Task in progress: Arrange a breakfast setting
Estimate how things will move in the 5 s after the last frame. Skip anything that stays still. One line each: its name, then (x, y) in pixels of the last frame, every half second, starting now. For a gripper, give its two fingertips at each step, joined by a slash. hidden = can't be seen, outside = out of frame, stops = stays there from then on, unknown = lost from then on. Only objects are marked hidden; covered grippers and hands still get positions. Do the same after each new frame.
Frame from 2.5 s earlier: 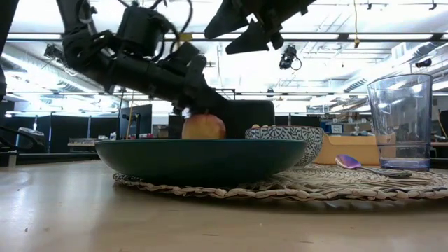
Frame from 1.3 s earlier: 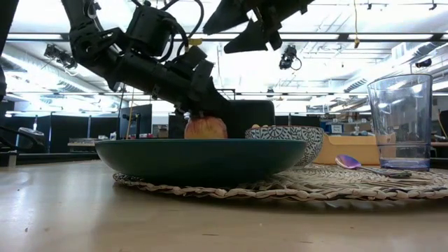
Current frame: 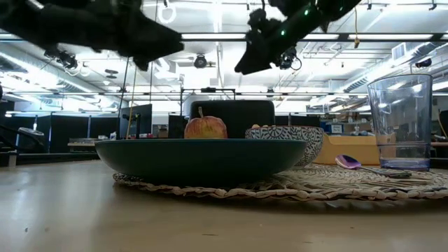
slice of bread: hidden hidden hidden hidden (235, 91) (230, 40) (220, 9) (202, 47) (204, 115) (204, 135) hidden
robot's left gripper: (185, 45)/(183, 36) (168, 48)/(164, 38) (168, 49)/(164, 39) (168, 49)/(164, 39) (168, 49)/(164, 40) (168, 52)/(163, 43) (166, 63)/(162, 56) (167, 57)/(163, 49) stops
robot's right gripper: (233, 70)/(240, 73) (236, 96)/(241, 97) (238, 102)/(241, 104) (242, 106)/(242, 106) (239, 83)/(239, 83) (238, 22)/(238, 22) outside (220, 25)/(219, 26) (211, 91)/(211, 92) (208, 103)/(208, 108) (212, 89)/(212, 100)

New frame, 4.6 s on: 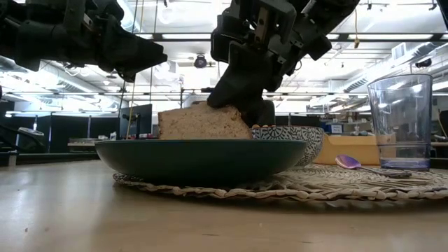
clear plastic cup: (402, 121) (402, 121) (402, 121) (402, 121) (402, 121) (406, 121) (418, 122) (430, 122) (440, 123) (447, 124) (447, 124)
robot's left gripper: (167, 57)/(163, 49) (167, 58)/(163, 50) (163, 39)/(155, 29) (153, 18)/(140, 7) stops
robot's right gripper: (209, 103)/(209, 110) (216, 80)/(215, 91) (242, 23)/(241, 33) (303, 76)/(303, 79) (324, 111)/(323, 111) (352, 130)/(349, 129) (376, 134)/(372, 132) (402, 127)/(397, 125) (415, 123)/(409, 121) (428, 119)/(421, 118) (405, 93)/(401, 96)

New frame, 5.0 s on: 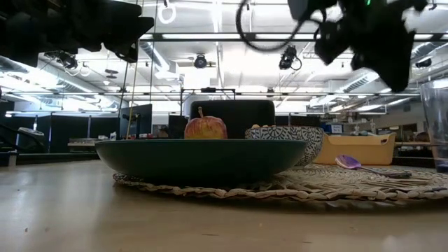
orange faceted cup: hidden hidden hidden hidden hidden hidden hidden hidden (387, 69) (341, 84) (325, 96)
robot's left gripper: (153, 21)/(140, 10) (153, 21)/(140, 10) (161, 27)/(150, 19) (172, 36)/(166, 30) (173, 38)/(167, 31) (173, 38)/(168, 31) (173, 38)/(168, 31) (171, 37)/(164, 28) (164, 27)/(154, 16) (163, 27)/(154, 14) (163, 30)/(154, 18)
robot's right gripper: (405, 93)/(401, 96) outside outside outside outside outside outside outside (409, 33)/(409, 34) (357, 60)/(356, 60) (341, 74)/(341, 74)

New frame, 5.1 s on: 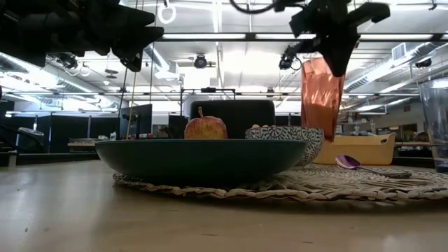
orange faceted cup: (321, 99) (313, 113) (306, 119) (303, 121) (301, 122) stops
robot's left gripper: (163, 30)/(154, 18) (163, 30)/(154, 18) (163, 32)/(154, 20) (163, 32)/(154, 20) (163, 32)/(154, 20) (163, 32)/(154, 20) (162, 40)/(153, 28) stops
robot's right gripper: (341, 76)/(340, 76) (335, 90)/(335, 90) (324, 99)/(323, 99) (325, 98)/(322, 99) (320, 98)/(316, 99) (313, 82)/(307, 84) (329, 52)/(329, 57) (335, 113)/(345, 115) (359, 165)/(376, 163) (358, 175)/(370, 175) (363, 175)/(370, 174)

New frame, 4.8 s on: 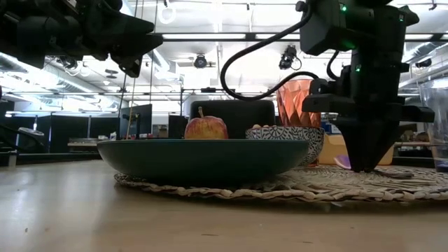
robot's left gripper: (162, 39)/(153, 27) (162, 39)/(153, 27) (162, 40)/(153, 28) (162, 41)/(153, 29) (166, 20)/(157, 7) (166, 17)/(157, 4) (166, 18)/(157, 5) (149, 14)/(138, 1) (136, 27)/(124, 15) (127, 19)/(112, 6) (126, 31)/(112, 18)
robot's right gripper: (361, 175)/(369, 175) (365, 173)/(372, 173) (359, 128)/(368, 129) outside outside outside outside outside outside/(367, 6) (367, 52)/(359, 57) (367, 53)/(359, 58)

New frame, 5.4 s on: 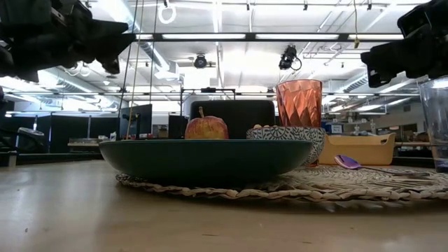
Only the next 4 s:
robot's left gripper: (137, 37)/(129, 27) (135, 47)/(129, 39) (123, 45)/(117, 38) (117, 59)/(110, 52) (112, 61)/(103, 52) stops

